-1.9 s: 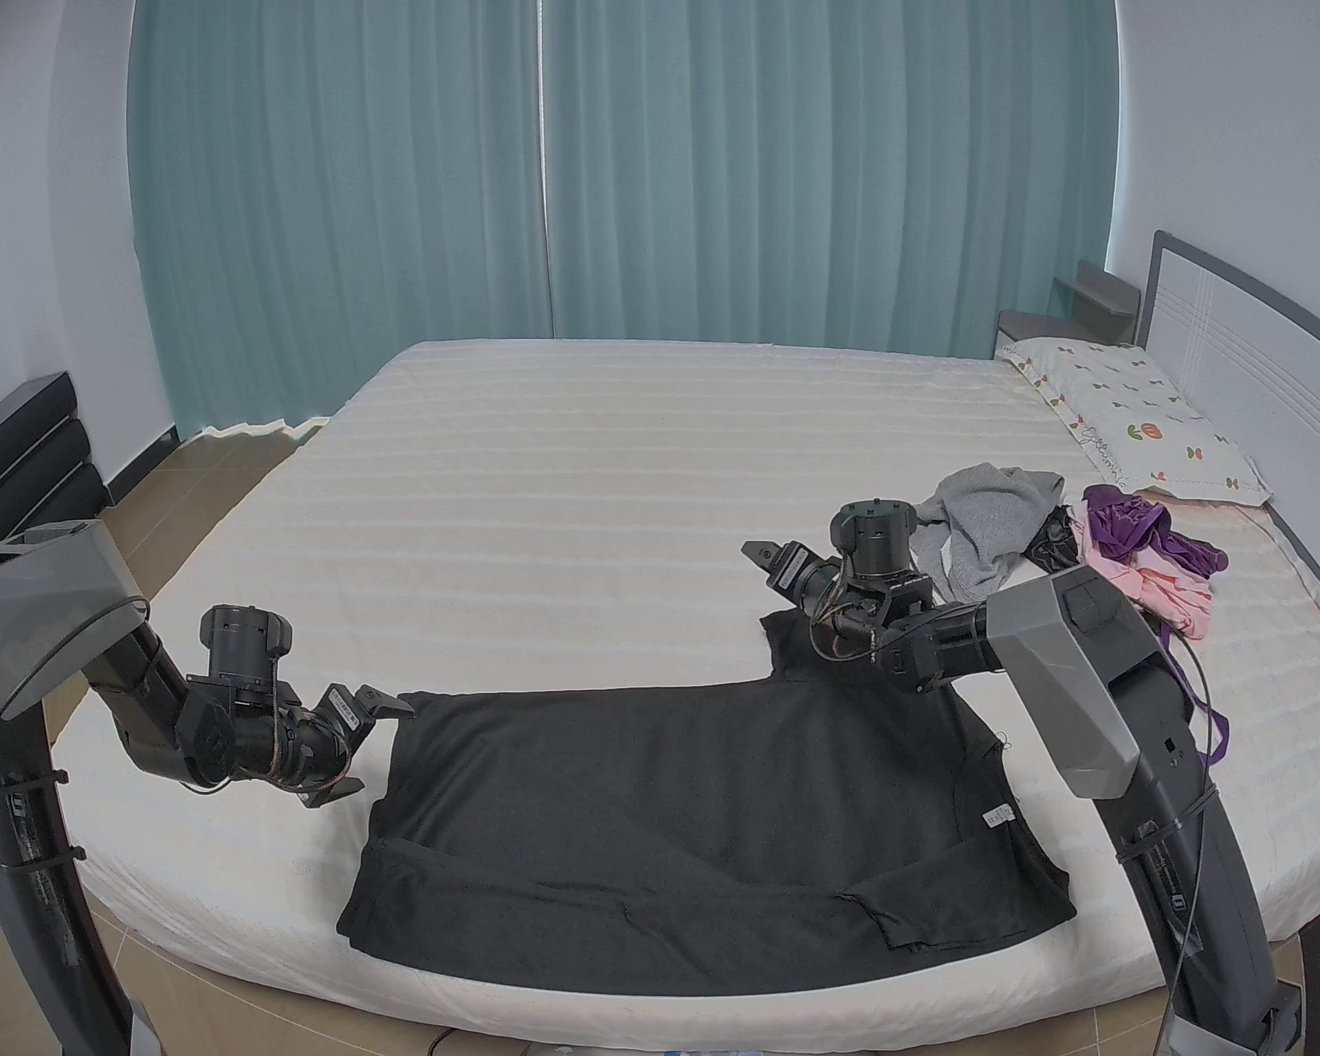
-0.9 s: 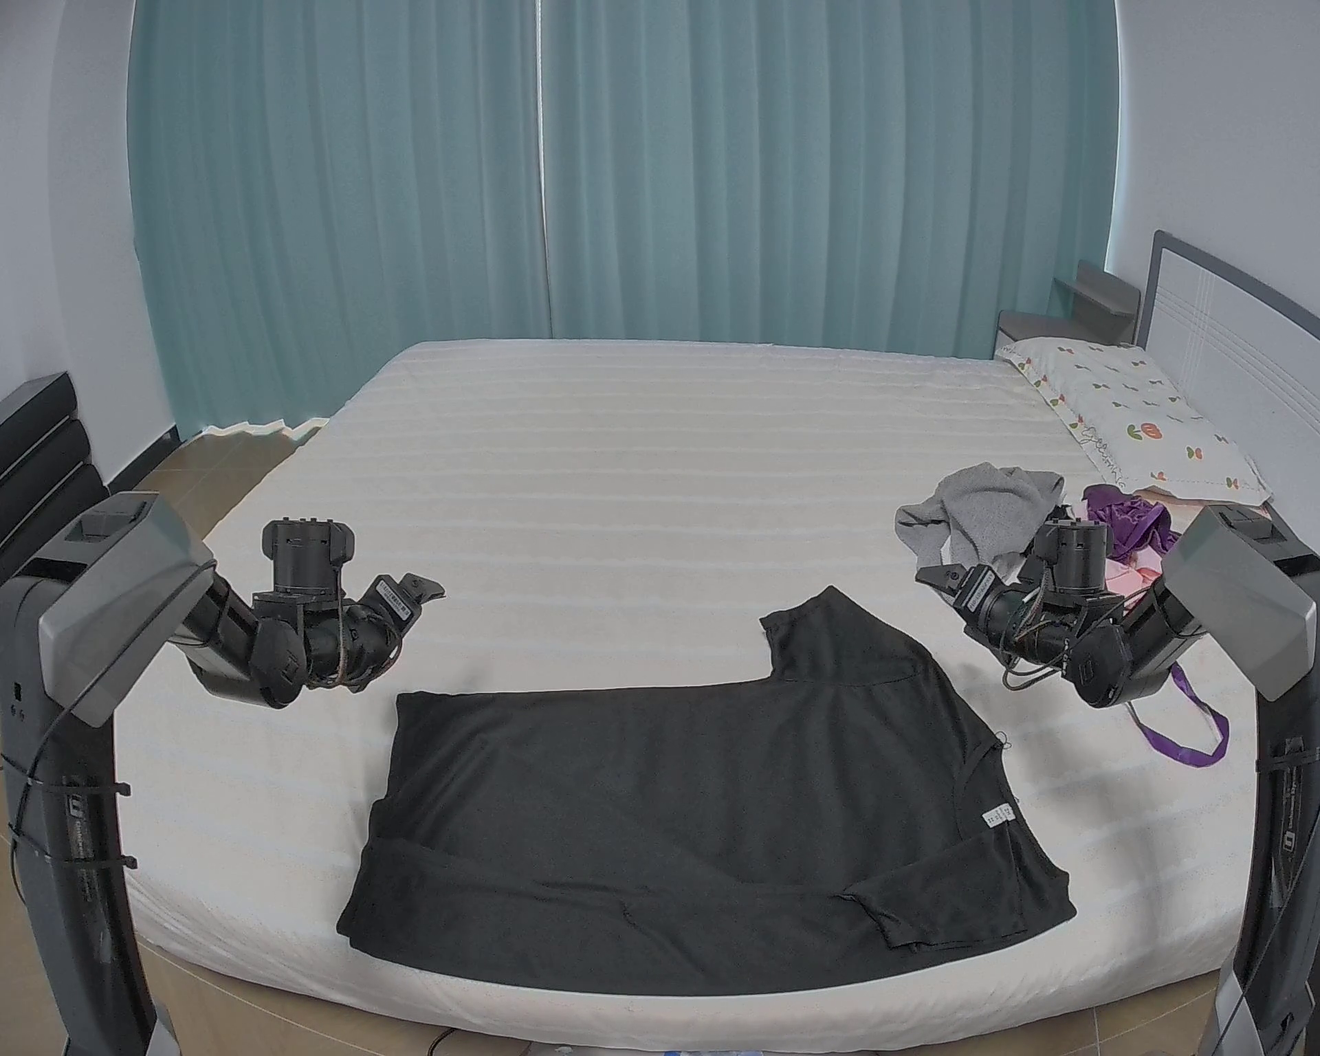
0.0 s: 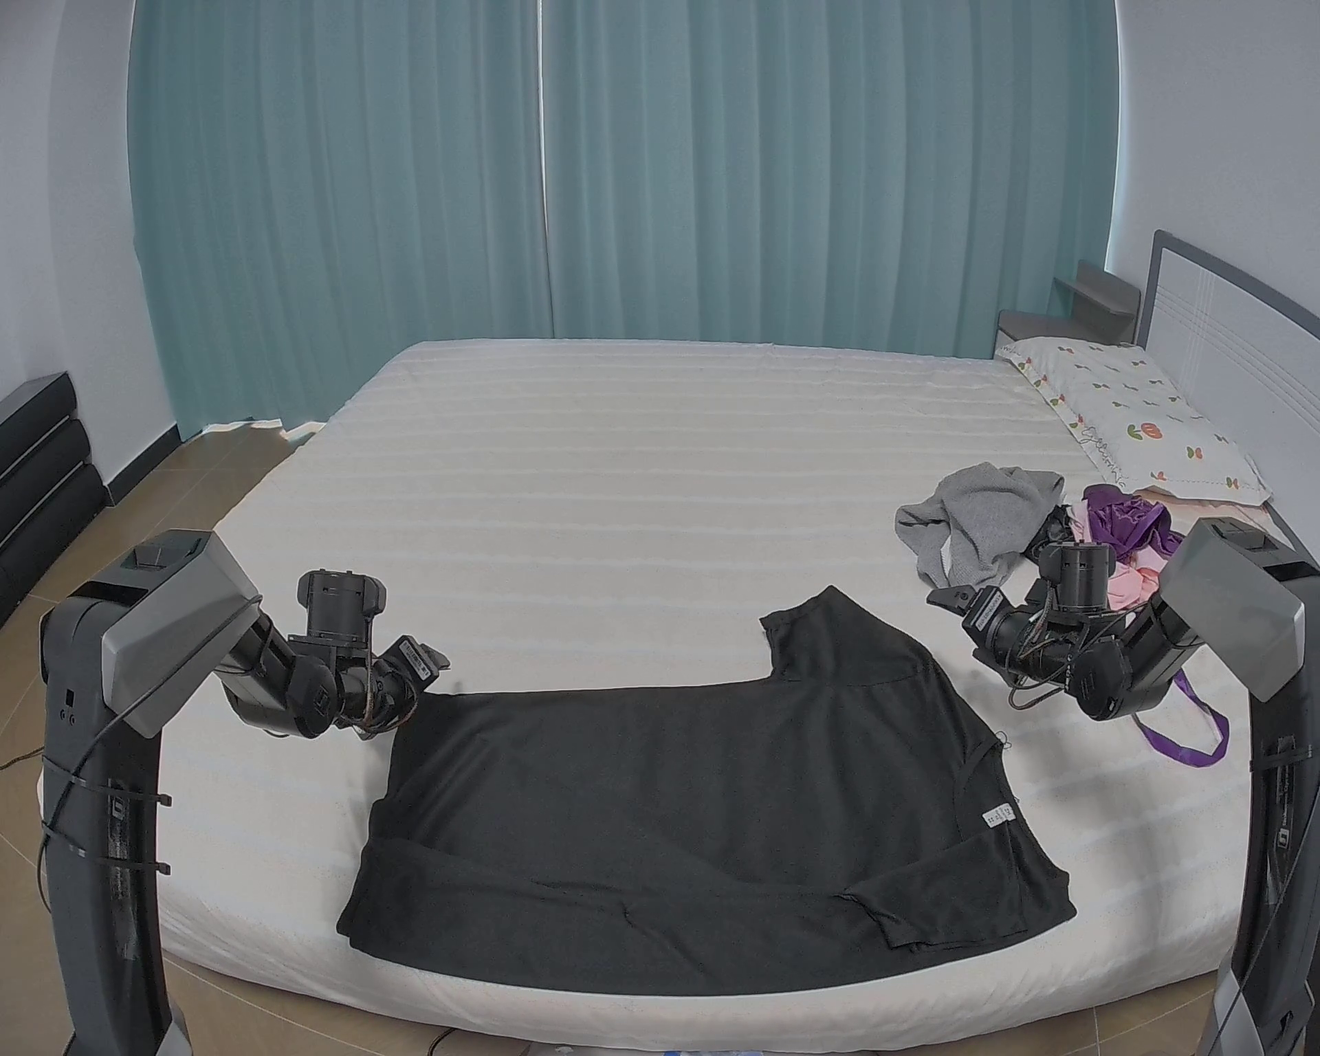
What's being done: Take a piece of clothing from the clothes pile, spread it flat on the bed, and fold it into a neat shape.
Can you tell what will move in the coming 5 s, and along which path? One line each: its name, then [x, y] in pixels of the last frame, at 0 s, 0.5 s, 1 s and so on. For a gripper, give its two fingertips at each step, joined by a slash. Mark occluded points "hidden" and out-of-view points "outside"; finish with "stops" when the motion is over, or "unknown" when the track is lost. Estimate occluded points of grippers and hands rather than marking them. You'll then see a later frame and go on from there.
robot's left gripper: [398, 707]/[444, 666] [401, 676]/[404, 672] [400, 672]/[404, 668] [401, 680]/[404, 676] [400, 677]/[404, 673] [398, 671]/[401, 667] [386, 657]/[390, 653] [385, 651]/[388, 647] [381, 663]/[384, 659] [374, 681]/[378, 677] [364, 714]/[368, 710]
robot's right gripper: [932, 601]/[975, 654] [924, 607]/[969, 659] [908, 609]/[956, 659] [893, 611]/[943, 654] [914, 643]/[925, 652] [940, 629]/[943, 631] [956, 612]/[958, 615] [964, 597]/[966, 599] [966, 615]/[969, 617] [971, 648]/[974, 650] [985, 675]/[987, 677]

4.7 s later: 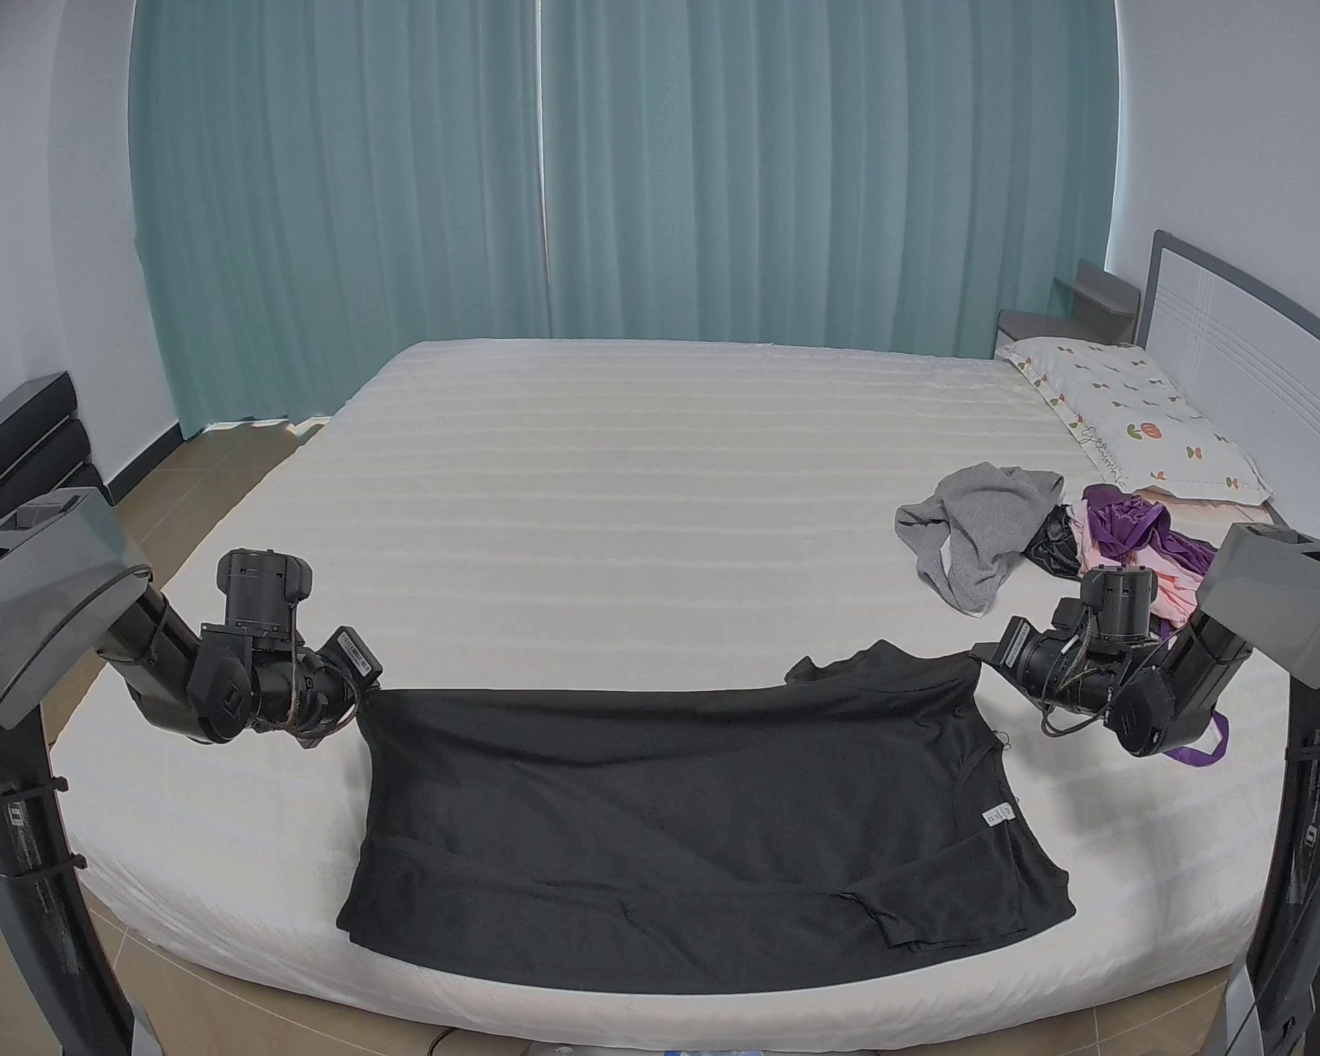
black T-shirt: [707, 825] [712, 840] [716, 854] stops
robot's left gripper: [370, 690]/[374, 686] [363, 735]/[367, 731] [361, 775]/[365, 772] [375, 824]/[380, 822] [351, 849]/[409, 815] [356, 801]/[424, 750] [382, 794]/[425, 762] [373, 765]/[376, 761] stops
robot's right gripper: [977, 652]/[979, 654] [992, 692]/[994, 694] [1009, 734]/[1011, 736] [1009, 786]/[1011, 787] [997, 805]/[1019, 811] [985, 730]/[1037, 757] [983, 709]/[1030, 745] [982, 718]/[1028, 755] [977, 716]/[1023, 753] [984, 741]/[988, 744] [995, 730]/[999, 733]

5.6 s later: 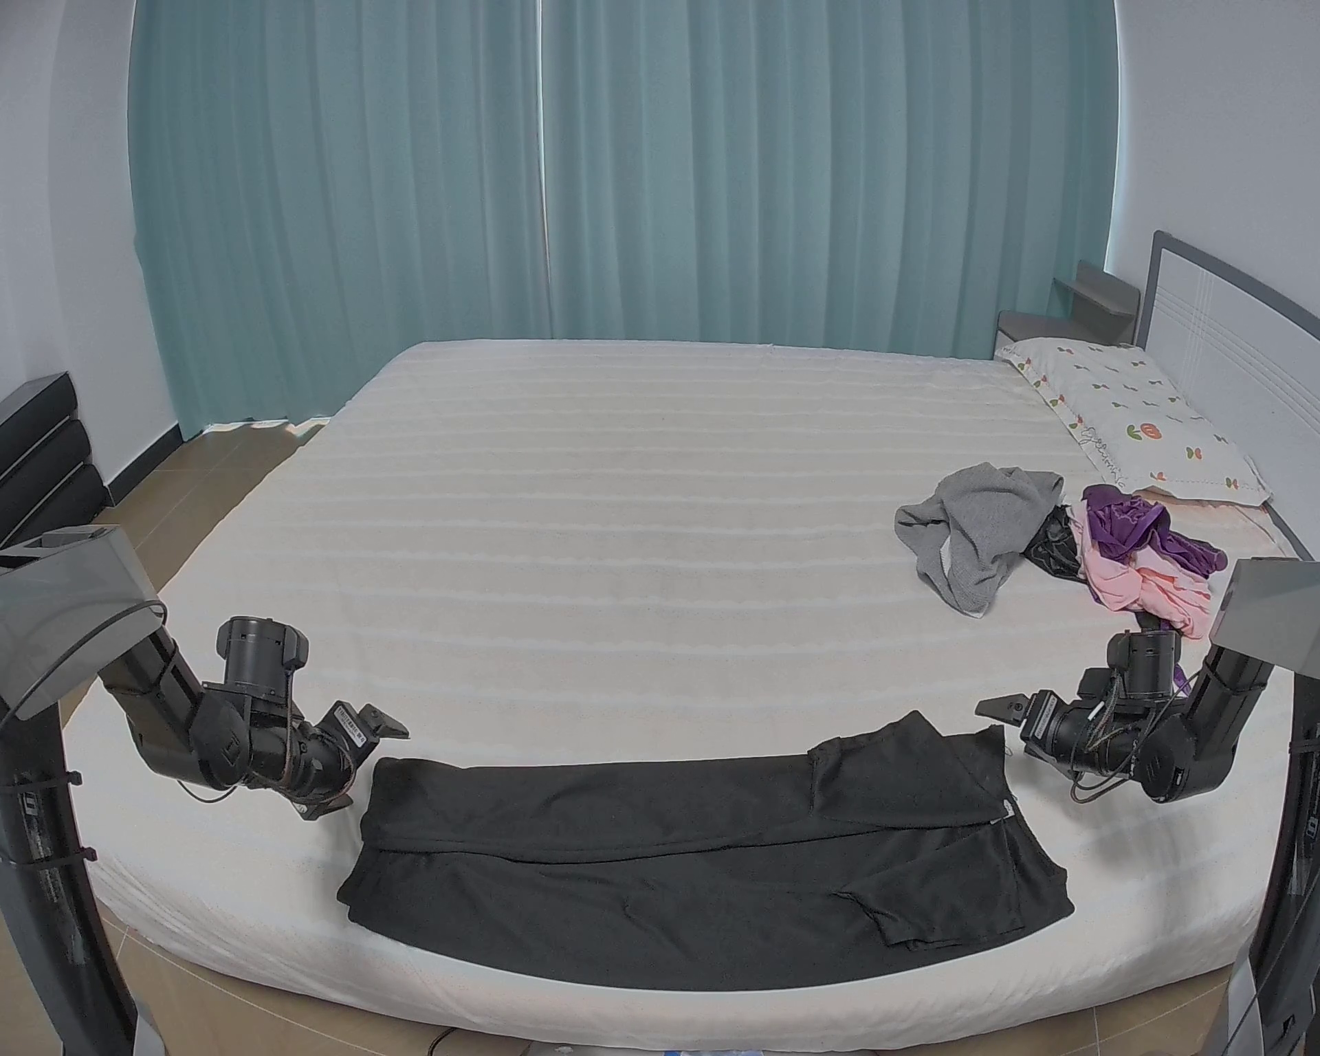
black T-shirt: [714, 856] [713, 839] [712, 801] [711, 795] [710, 796] [706, 798] stops
robot's left gripper: [350, 799]/[404, 736] [341, 829]/[395, 765] [338, 844]/[395, 787] [368, 835]/[392, 816] [364, 858]/[368, 855] [360, 870]/[364, 868] [355, 887]/[359, 885] [334, 886]/[382, 860] [345, 827]/[413, 781] [377, 822]/[447, 785] [391, 805]/[395, 802]

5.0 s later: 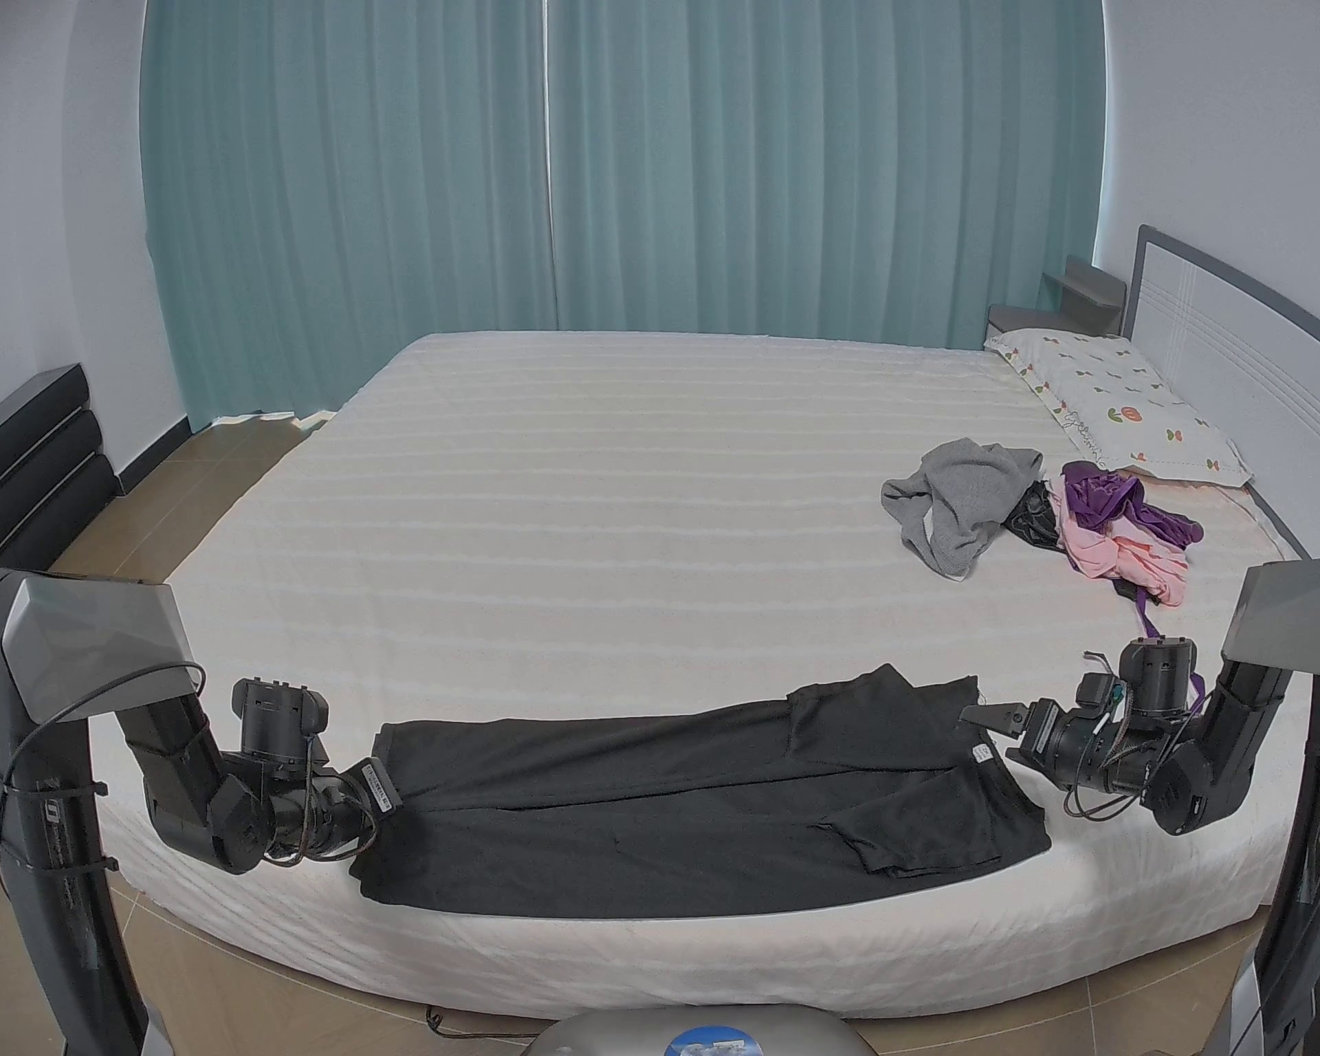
robot's left gripper: [389, 805]/[394, 802] [388, 805]/[393, 802] [390, 805]/[395, 802] [390, 802]/[395, 799] [391, 795]/[396, 793] [391, 785]/[395, 781] [383, 765]/[387, 762] [388, 781]/[396, 775] [357, 779]/[415, 725] [369, 725]/[426, 670] [388, 718]/[391, 715]
robot's right gripper: [966, 714]/[1010, 752] [952, 738]/[998, 769] [958, 761]/[980, 772] [980, 759]/[982, 760] [989, 738]/[992, 740] [986, 739]/[989, 741] [993, 723]/[995, 725] [969, 725]/[997, 742] [971, 694]/[1013, 730] [961, 656]/[1007, 697] [960, 653]/[1004, 695]

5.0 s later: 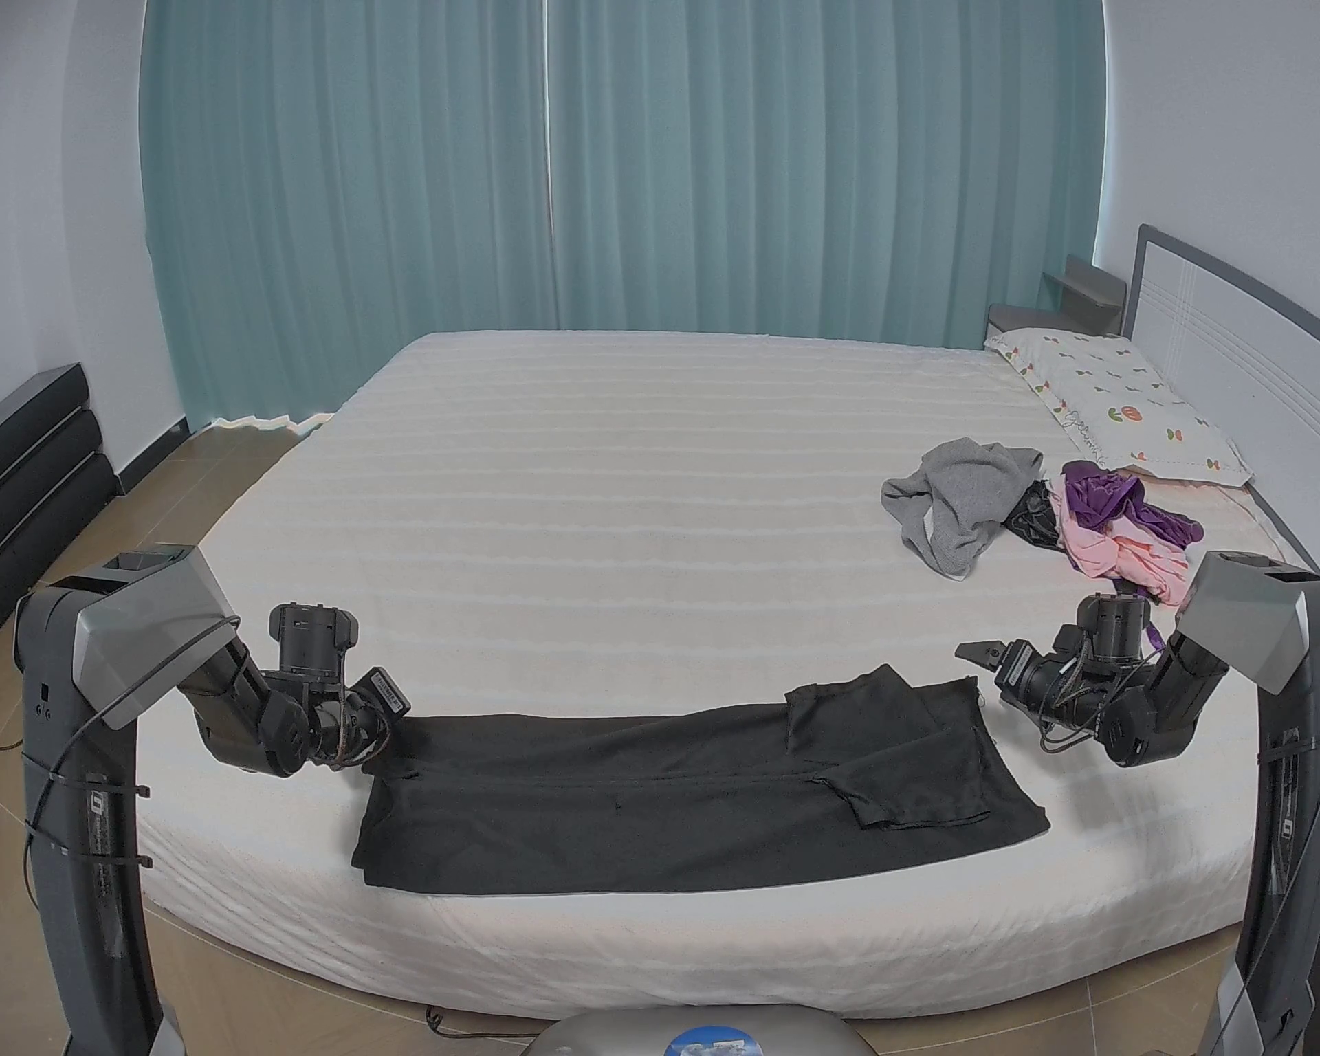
robot's left gripper: [388, 718]/[391, 715] [381, 706]/[384, 703] [383, 710]/[386, 707] [383, 700]/[386, 697] [387, 681]/[389, 678] [394, 679]/[397, 676] [368, 708]/[418, 651] [358, 730]/[403, 666] stops
robot's right gripper: [960, 653]/[1004, 695] [953, 659]/[997, 701] [960, 678]/[980, 698] [975, 682]/[977, 685] [991, 660]/[993, 663] [994, 660]/[996, 663] [973, 632]/[1013, 680] [905, 655]/[956, 684] [895, 674]/[944, 694] [935, 694]/[938, 695] [946, 694]/[949, 695]

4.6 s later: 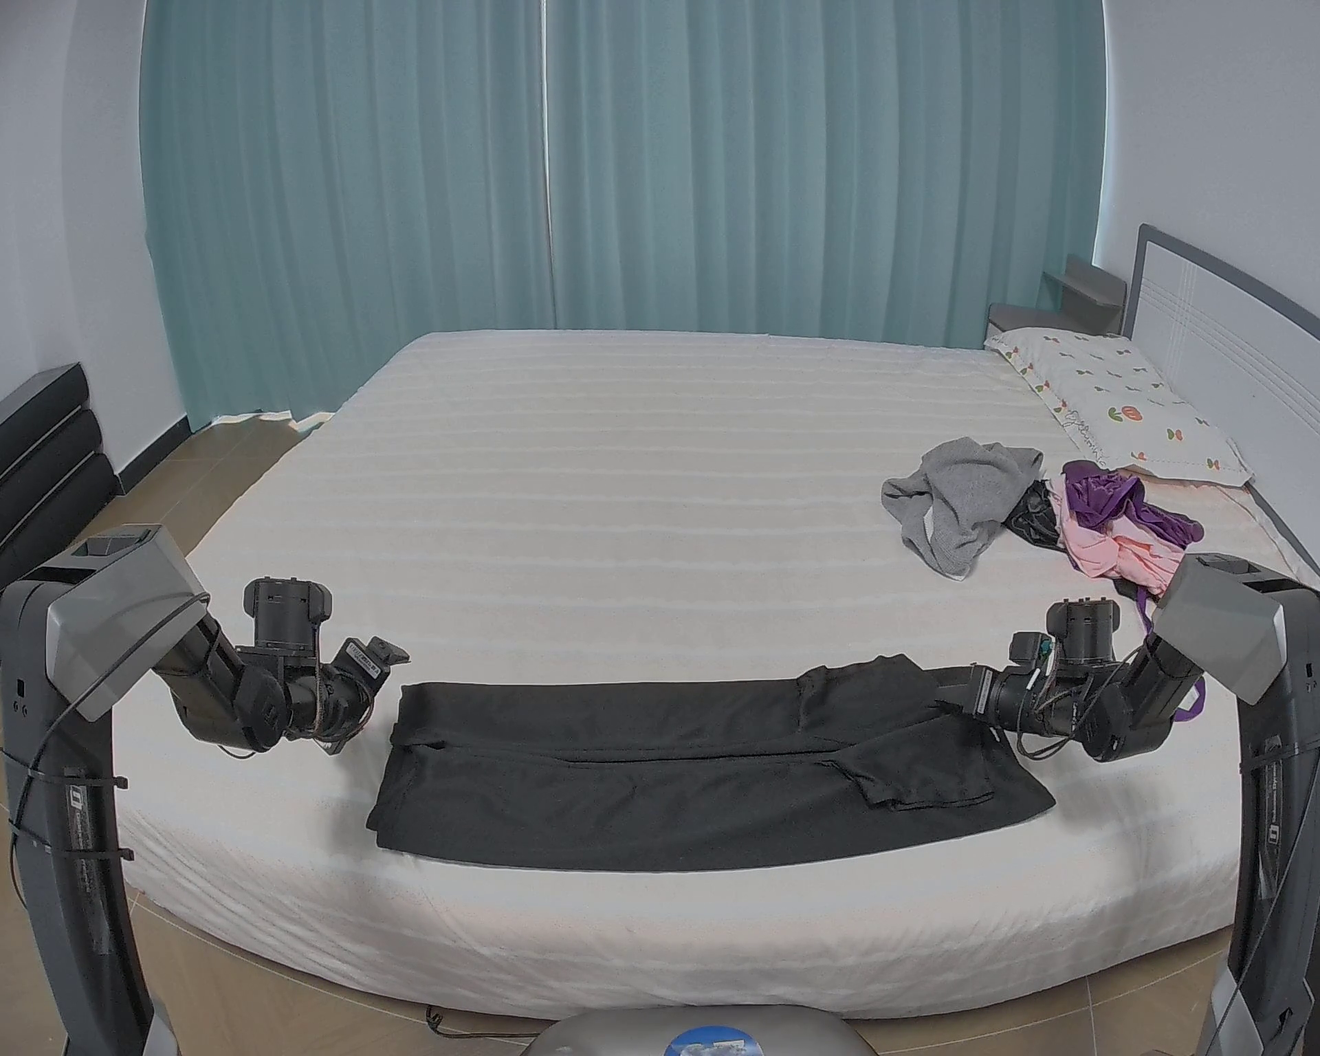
black T-shirt: [707, 767] [709, 767] [709, 767] [709, 767] [711, 753] [713, 736] [714, 732] [713, 731] [712, 730] [710, 740] [709, 757]
robot's left gripper: [360, 727]/[404, 661] [360, 727]/[404, 661] [361, 728]/[405, 662] [359, 746]/[408, 683] [363, 802]/[420, 743] [371, 803]/[431, 746] [374, 814]/[435, 759] [399, 796]/[403, 792] [388, 795]/[394, 789] [357, 793]/[418, 733] [364, 771]/[422, 707]
robot's right gripper: [940, 695]/[943, 696] [947, 698]/[949, 699] [949, 708]/[952, 709] [931, 683]/[980, 706] [948, 623]/[992, 665] [952, 610]/[993, 655] stops

